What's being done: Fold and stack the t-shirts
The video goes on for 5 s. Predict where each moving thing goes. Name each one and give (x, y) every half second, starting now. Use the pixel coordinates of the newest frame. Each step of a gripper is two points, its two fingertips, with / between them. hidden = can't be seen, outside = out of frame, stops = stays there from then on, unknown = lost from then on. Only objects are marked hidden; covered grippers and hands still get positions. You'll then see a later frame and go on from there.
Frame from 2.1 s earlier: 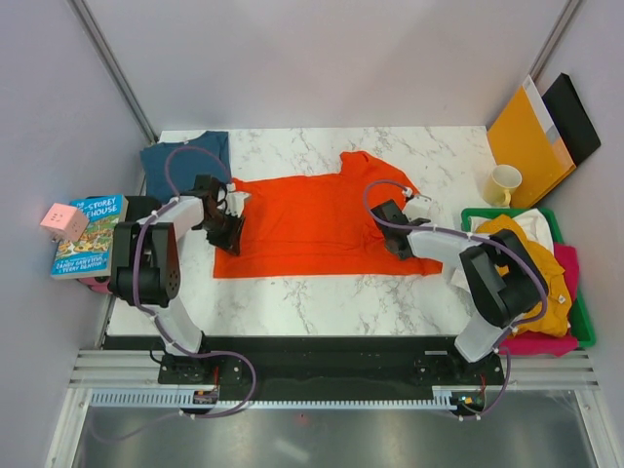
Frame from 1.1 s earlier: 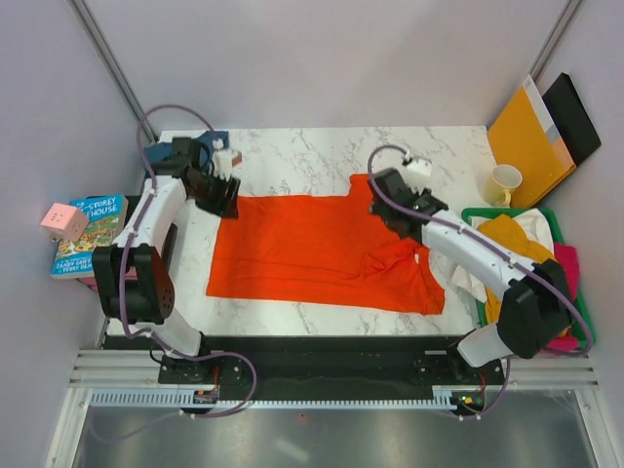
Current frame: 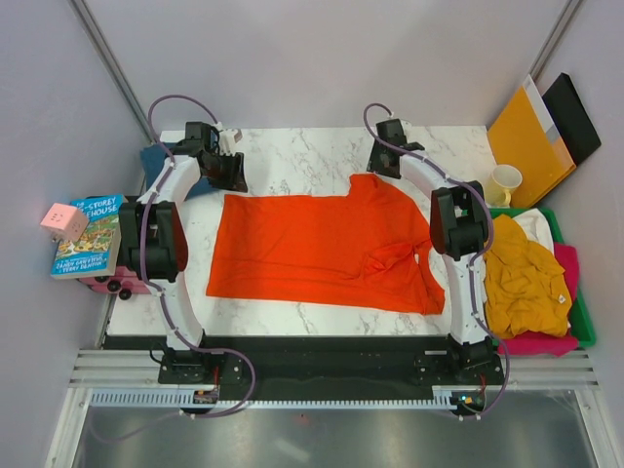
robot's left gripper: (236, 189)/(247, 190) (240, 191)/(249, 192) (244, 200)/(252, 201) (248, 201)/(255, 202) (251, 204)/(259, 205) (252, 207)/(259, 207) (252, 209)/(259, 210) (241, 205)/(254, 206) (225, 190)/(239, 190) (228, 196)/(238, 196) (234, 199)/(234, 199)
robot's right gripper: (374, 170)/(390, 174) (371, 182)/(376, 183) (375, 179)/(375, 179) (362, 198)/(381, 199) (374, 178)/(390, 181) (361, 191)/(376, 193) (369, 202)/(369, 202) (373, 185)/(373, 185) stops

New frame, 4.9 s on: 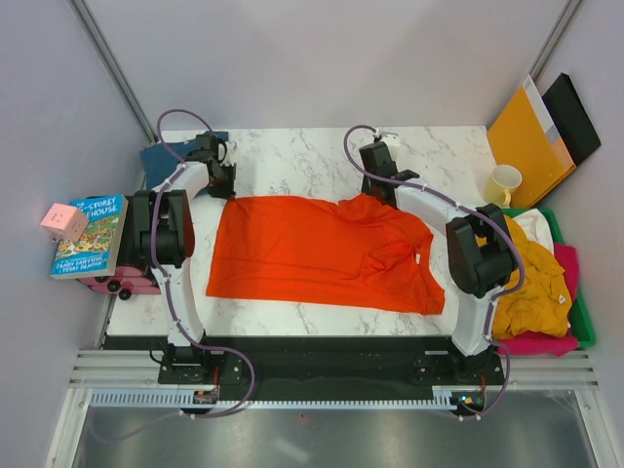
orange t-shirt: (327, 253) (333, 241) (328, 238) (325, 236) (325, 236) (326, 242) (326, 251) (326, 256) stops
robot's left gripper: (234, 199)/(234, 199) (234, 194)/(234, 194) (233, 180)/(233, 180) (233, 181)/(233, 181) (231, 176)/(231, 176) (227, 193)/(227, 193) (223, 216)/(223, 216) (221, 219)/(221, 219) (222, 227)/(222, 227) (224, 239)/(224, 239) (222, 237)/(228, 238)
robot's right gripper: (374, 185)/(374, 185) (388, 138)/(388, 138) (390, 149)/(390, 149) (398, 160)/(398, 160) (403, 145)/(403, 145) (405, 167)/(405, 167) (403, 214)/(403, 214) (406, 233)/(406, 233) (407, 255)/(407, 255) (405, 272)/(405, 272) (400, 273)/(411, 277)

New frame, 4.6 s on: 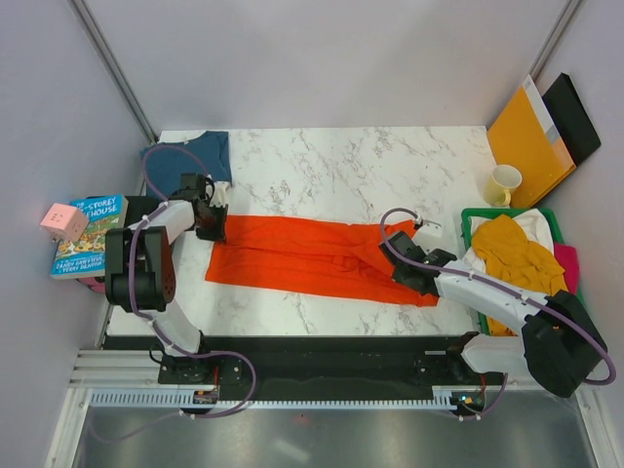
robot's left gripper: (225, 241)/(225, 241) (218, 231)/(232, 233) (238, 214)/(239, 214) (243, 226)/(244, 226) stops
robot's right gripper: (405, 275)/(405, 275) (391, 262)/(413, 268) (381, 240)/(381, 240) (372, 238)/(372, 238) (367, 255)/(367, 255) (352, 278)/(356, 277) (348, 237)/(371, 236) (361, 256)/(374, 255) (370, 258)/(370, 258) (368, 285)/(368, 285) (346, 270)/(379, 266)

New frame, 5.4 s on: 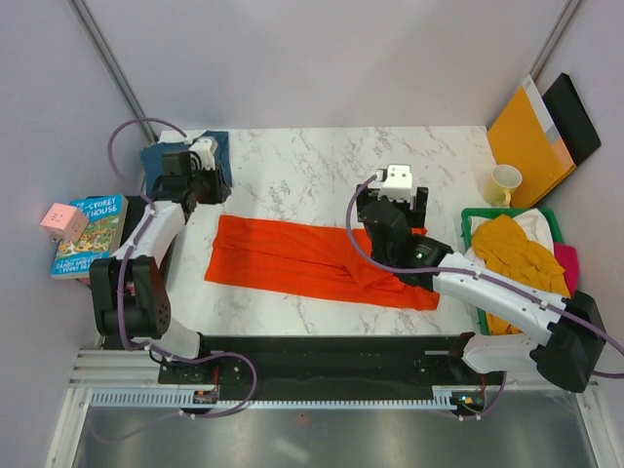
robot's left gripper: (223, 192)/(230, 192) (215, 212)/(225, 213) (225, 237)/(252, 244) (209, 219)/(239, 222) (208, 219)/(238, 221) (213, 216)/(242, 219) (244, 204)/(278, 203) (250, 250)/(279, 243) (270, 248)/(270, 248) (266, 260)/(266, 260) (272, 274)/(272, 274)
robot's right gripper: (373, 196)/(411, 197) (376, 192)/(414, 190) (369, 193)/(406, 192) (382, 188)/(420, 191) (386, 206)/(423, 210) (380, 213)/(417, 215) (378, 221)/(414, 222) (383, 237)/(393, 238) (395, 258)/(395, 258) (397, 251)/(397, 251) (397, 223)/(397, 223)

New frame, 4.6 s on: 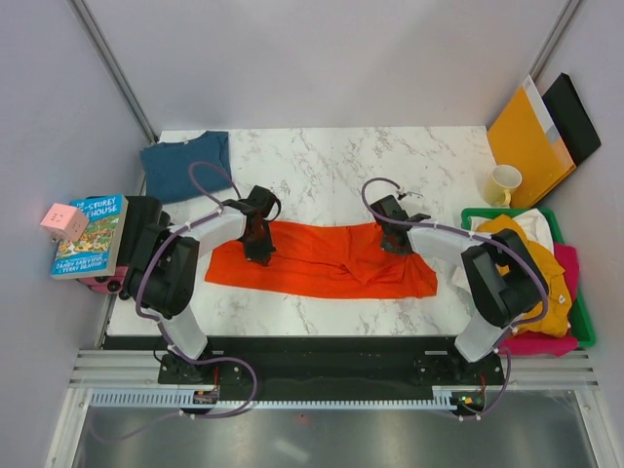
orange t-shirt: (323, 259) (322, 248) (323, 235) (328, 235) (328, 235) (327, 235) (325, 237) (331, 236) stops
robot's left gripper: (267, 264)/(267, 264) (273, 280)/(273, 280) (297, 297)/(297, 297) (315, 260)/(319, 260) (269, 229)/(269, 229) (262, 253)/(262, 253) (271, 264)/(271, 264) (298, 284)/(298, 284) (289, 259)/(308, 260) (269, 300)/(285, 301) (275, 306)/(290, 307)
robot's right gripper: (396, 247)/(396, 247) (393, 209)/(393, 209) (368, 169)/(368, 170) (359, 139)/(384, 150) (390, 214)/(390, 214) (403, 226)/(403, 226) (390, 194)/(390, 194) (364, 177)/(364, 177) (371, 165)/(396, 173) (361, 245)/(386, 246) (358, 299)/(383, 299)

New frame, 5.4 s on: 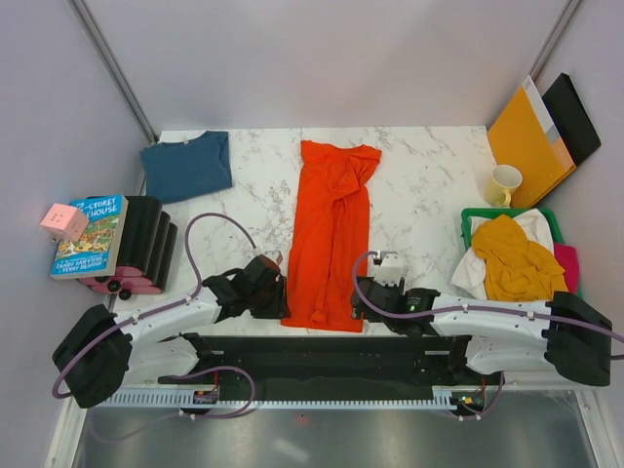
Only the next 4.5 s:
orange t-shirt: (331, 235) (331, 235) (331, 236) (331, 237) (332, 237) (333, 238) (334, 232) (335, 219) (335, 208) (334, 203)
robot's left gripper: (278, 314)/(289, 314) (284, 319)/(284, 319) (284, 319)/(284, 319) (285, 320)/(285, 320) (286, 320)/(286, 320) (285, 318)/(285, 318) (292, 297)/(292, 297) (304, 262)/(304, 262) (296, 215)/(296, 215) (298, 198)/(298, 198)
robot's right gripper: (354, 305)/(379, 305) (348, 316)/(374, 316) (343, 319)/(356, 320) (339, 326)/(362, 328) (352, 328)/(360, 330) (367, 330)/(367, 330) (366, 314)/(366, 314) (384, 267)/(384, 267) (378, 223)/(378, 223) (371, 204)/(371, 204)

